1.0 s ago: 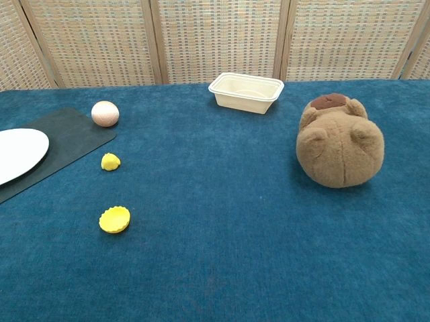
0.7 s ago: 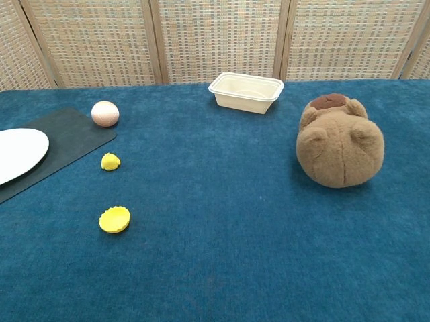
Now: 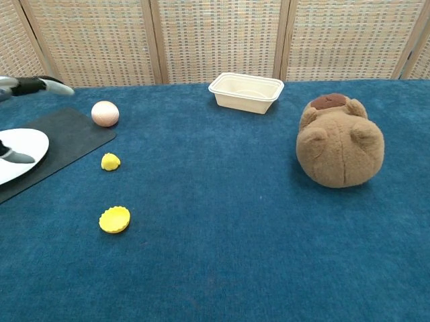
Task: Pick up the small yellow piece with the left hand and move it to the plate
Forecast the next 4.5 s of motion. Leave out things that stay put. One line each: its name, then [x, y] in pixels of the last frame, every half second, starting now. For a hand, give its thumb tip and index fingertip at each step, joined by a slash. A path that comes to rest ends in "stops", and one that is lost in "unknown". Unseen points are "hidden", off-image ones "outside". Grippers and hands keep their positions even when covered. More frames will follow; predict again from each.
small yellow toy chick: [110, 162] [110, 162] [110, 162] [109, 162] [106, 161] [98, 176] [99, 199] [107, 213] [114, 218] [114, 218]
left robot hand: [34, 160]/[73, 93] [99, 162]/[121, 138] [100, 168]/[118, 150] [105, 172]/[118, 159] [103, 171]/[115, 158] [92, 187]/[111, 173] [92, 211]/[113, 197] [100, 223]/[125, 203] [100, 223]/[159, 164] outside

